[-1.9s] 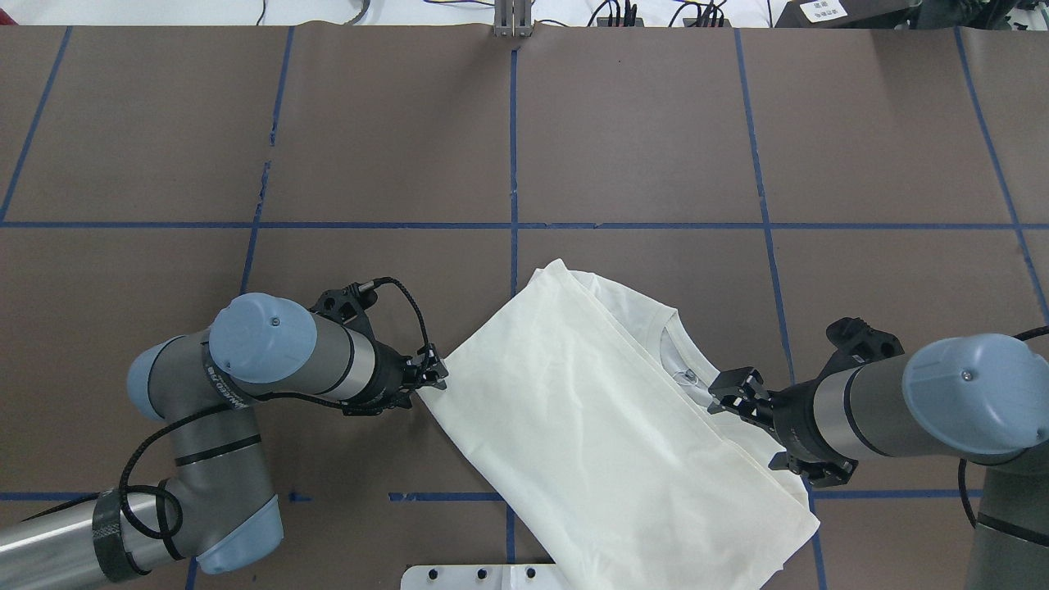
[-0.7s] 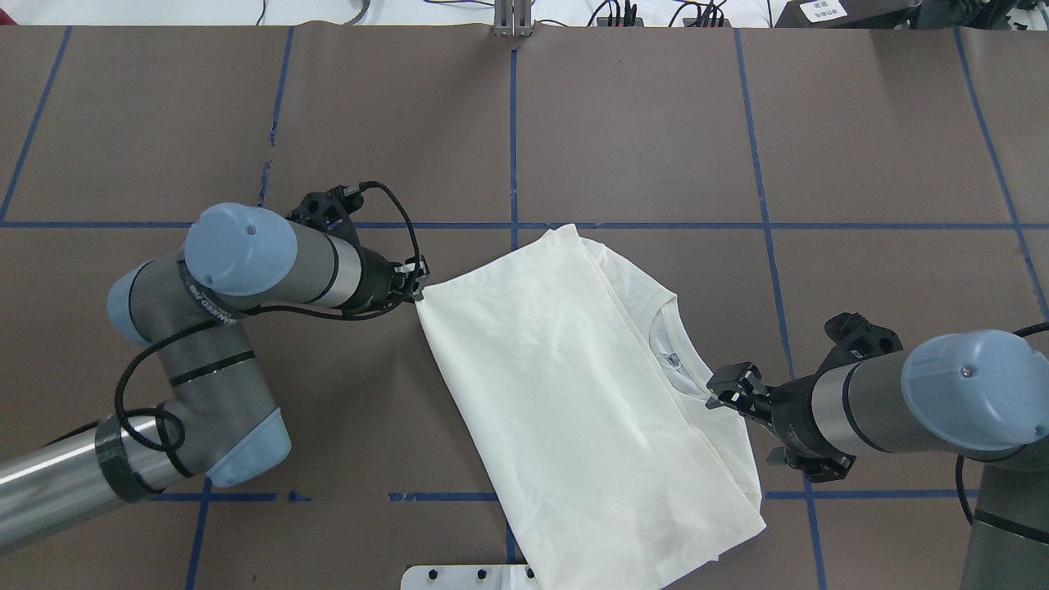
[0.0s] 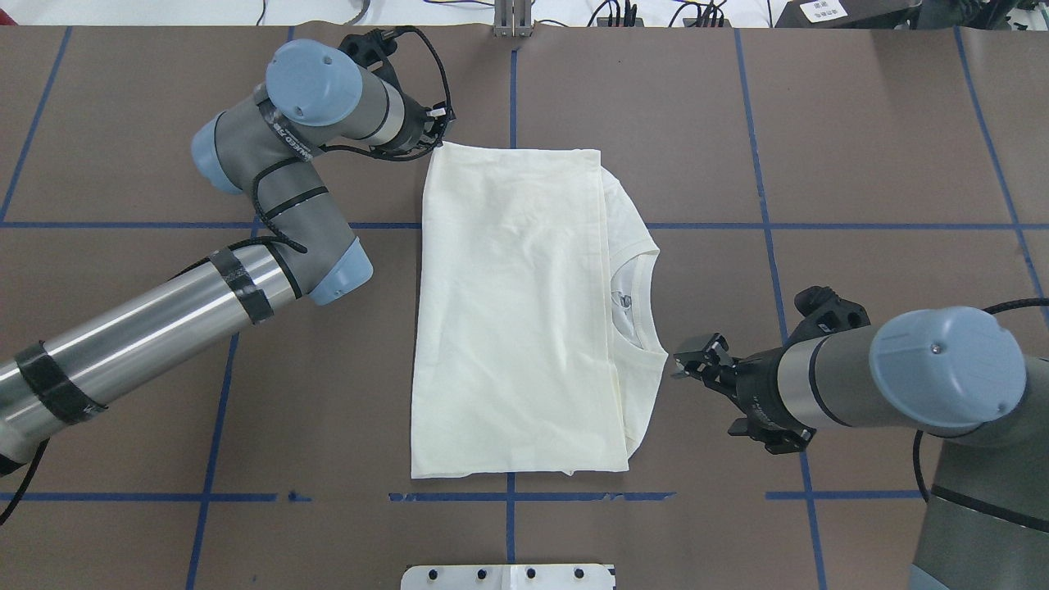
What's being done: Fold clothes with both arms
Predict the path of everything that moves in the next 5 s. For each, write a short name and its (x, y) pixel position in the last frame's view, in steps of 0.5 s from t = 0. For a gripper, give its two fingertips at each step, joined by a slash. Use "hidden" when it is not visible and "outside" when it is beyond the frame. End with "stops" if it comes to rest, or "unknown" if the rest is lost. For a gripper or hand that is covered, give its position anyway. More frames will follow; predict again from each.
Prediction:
robot's left gripper: (436, 144)/(438, 143) (416, 140)/(442, 128) (406, 154)/(433, 140) (404, 156)/(431, 141) (402, 157)/(429, 143) (402, 157)/(429, 143) (402, 157)/(429, 143) (398, 198)/(424, 181) (411, 360)/(441, 340) (412, 462)/(445, 441) (417, 483)/(444, 466)
robot's right gripper: (680, 374)/(732, 425) (620, 380)/(669, 428) (591, 420)/(636, 463) (601, 416)/(637, 450) (608, 419)/(644, 452) (611, 432)/(638, 457) (622, 448)/(623, 449) (623, 447)/(623, 448) (636, 451)/(637, 452) stops

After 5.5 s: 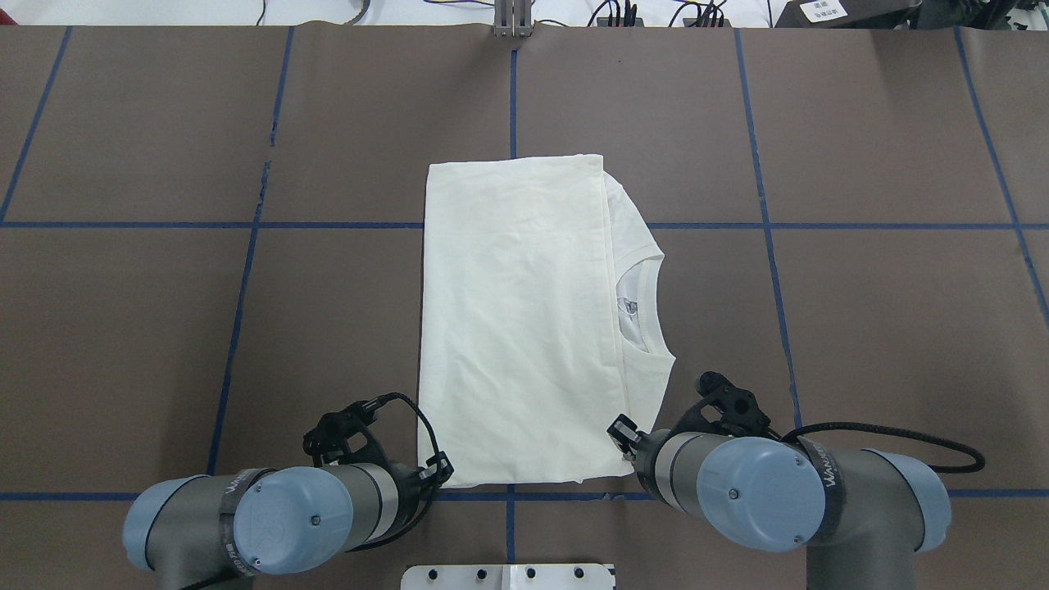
white T-shirt: (538, 323) (538, 324) (543, 333) (543, 334) (537, 314) (536, 303) (542, 300) (545, 292) (553, 271) (561, 248) (567, 231)
robot's left gripper: (422, 489)/(439, 478) (430, 482)/(431, 481) (448, 484)/(449, 483) (441, 480)/(442, 479) (432, 440)/(434, 439) (432, 398)/(433, 397) (437, 347)/(438, 346) (436, 315)/(437, 314) (442, 285)/(442, 284) (455, 249)/(456, 249) (468, 227)/(469, 227)
robot's right gripper: (632, 452)/(633, 453) (634, 452)/(635, 453) (643, 453)/(644, 454) (666, 413)/(667, 414) (650, 350)/(650, 351) (640, 324)/(641, 325) (635, 292)/(636, 293) (628, 265)/(628, 266) (620, 236)/(621, 237) (634, 209)/(634, 210) (643, 203)/(643, 204)

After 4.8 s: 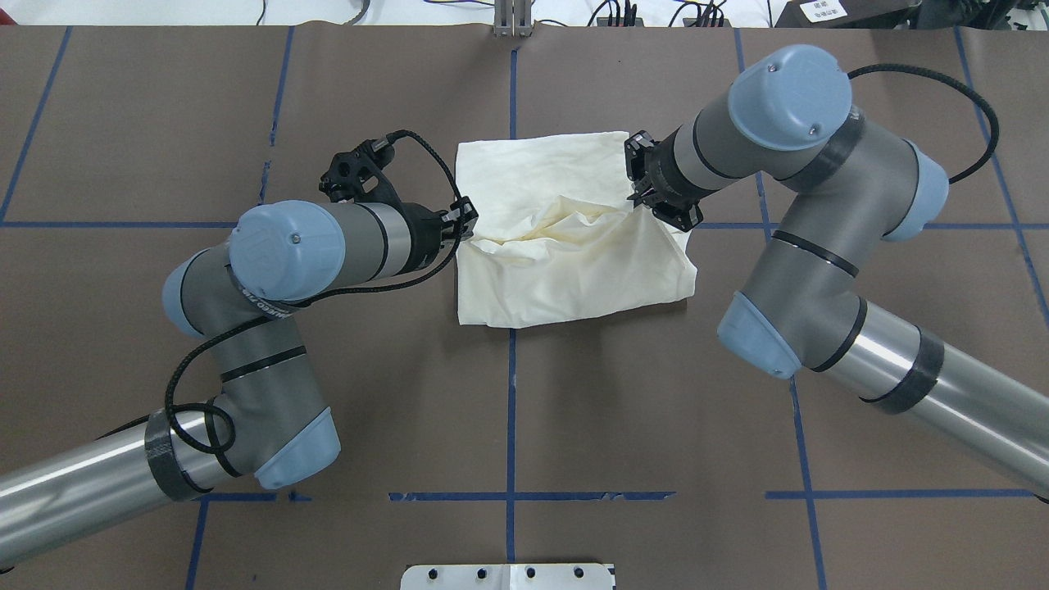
white T-shirt: (566, 233) (571, 227) (575, 219) (577, 213) (575, 209) (574, 205) stops
robot's left gripper: (466, 231)/(467, 230) (465, 228)/(466, 227) (465, 210)/(466, 209) (470, 190)/(471, 189) (472, 175)/(473, 174) (476, 155)/(477, 155) (472, 149)/(472, 149) (456, 136)/(473, 129) (444, 148)/(458, 142) (459, 189)/(460, 189) (474, 211)/(474, 211)
robot's right gripper: (636, 201)/(637, 202) (661, 198)/(662, 199) (667, 174)/(668, 175) (657, 160)/(658, 161) (648, 155)/(649, 156) stops

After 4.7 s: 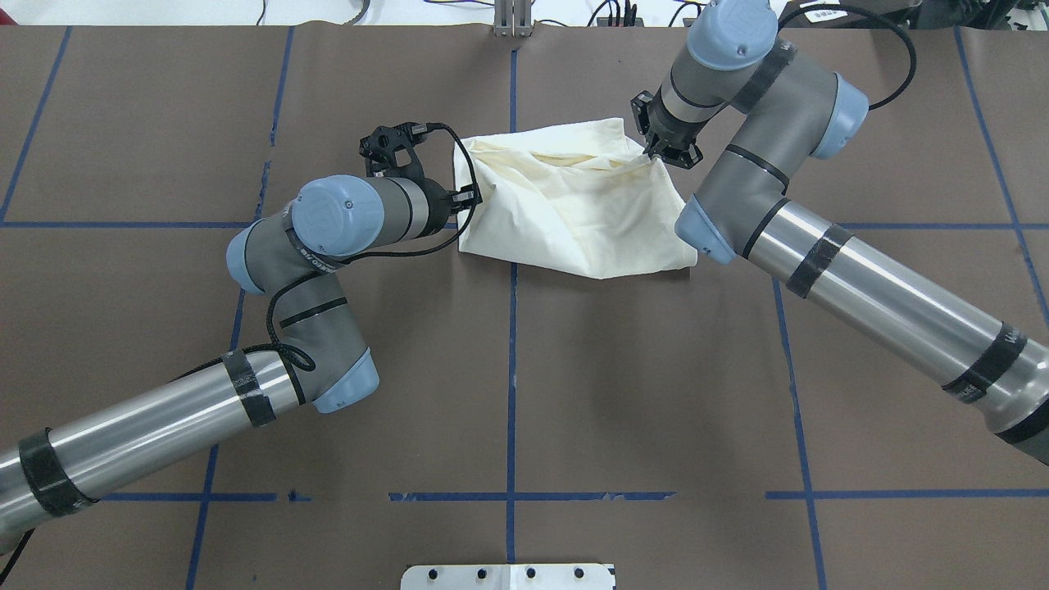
robot's left gripper: (466, 202)/(466, 202) (480, 214)/(481, 214) (478, 227)/(479, 227) (472, 249)/(472, 249) (473, 252)/(474, 252) (472, 253)/(477, 252) (462, 241)/(475, 240) (464, 237)/(478, 243) (470, 239)/(486, 252) stops

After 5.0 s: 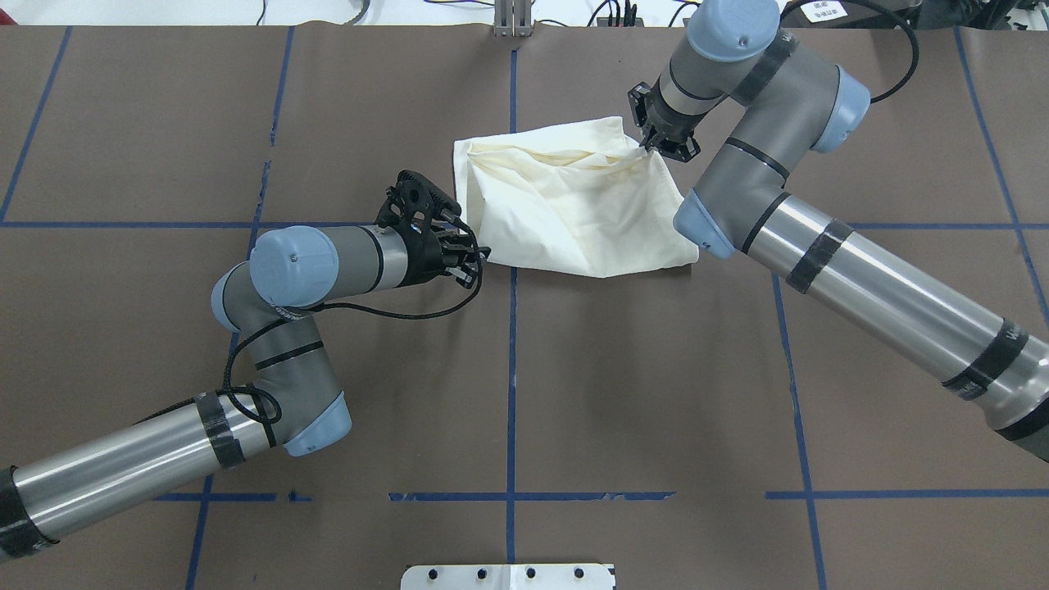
robot's left gripper: (474, 240)/(490, 253) (480, 247)/(482, 248) (472, 253)/(472, 254) (465, 265)/(466, 265) (474, 275)/(474, 275) (452, 269)/(475, 288) (426, 229)/(451, 243) (455, 186)/(477, 197) (456, 167)/(478, 177) (404, 135)/(425, 142) (251, 137)/(269, 142)
robot's right gripper: (646, 148)/(647, 149) (647, 148)/(648, 149) (651, 152)/(652, 152) (652, 154)/(653, 154) (646, 151)/(647, 152) (642, 149)/(643, 150) (640, 147)/(641, 148) (642, 148)/(643, 149) (635, 134)/(656, 157) (683, 93)/(730, 127) (824, 70)/(878, 94)

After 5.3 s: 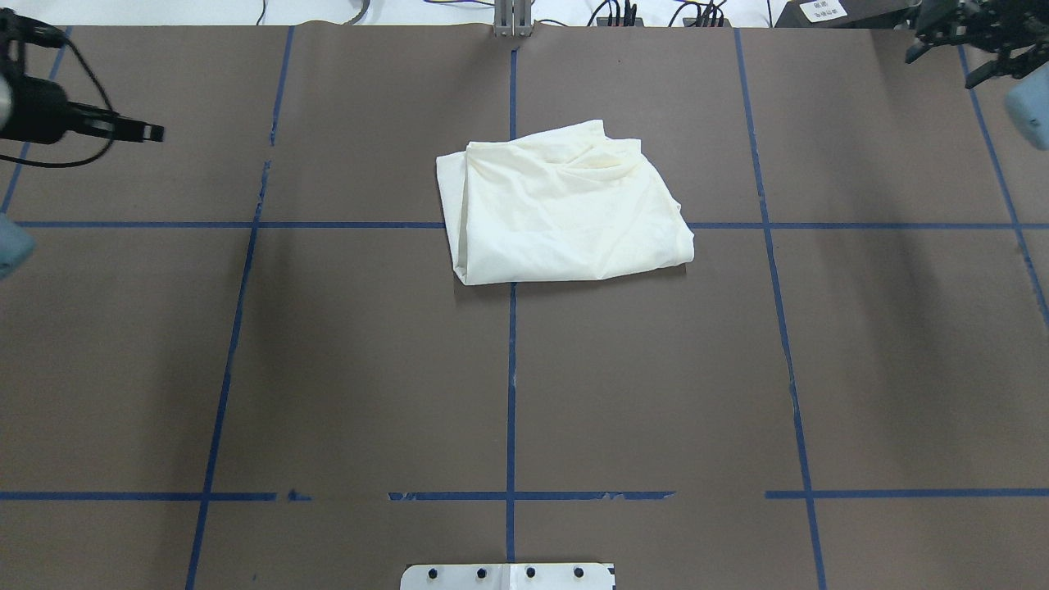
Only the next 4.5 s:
robot's left gripper: (144, 130)/(162, 136) outside outside outside outside outside outside outside outside outside
robot's right gripper: (910, 62)/(965, 85) (1046, 126)/outside outside outside outside outside outside outside stops

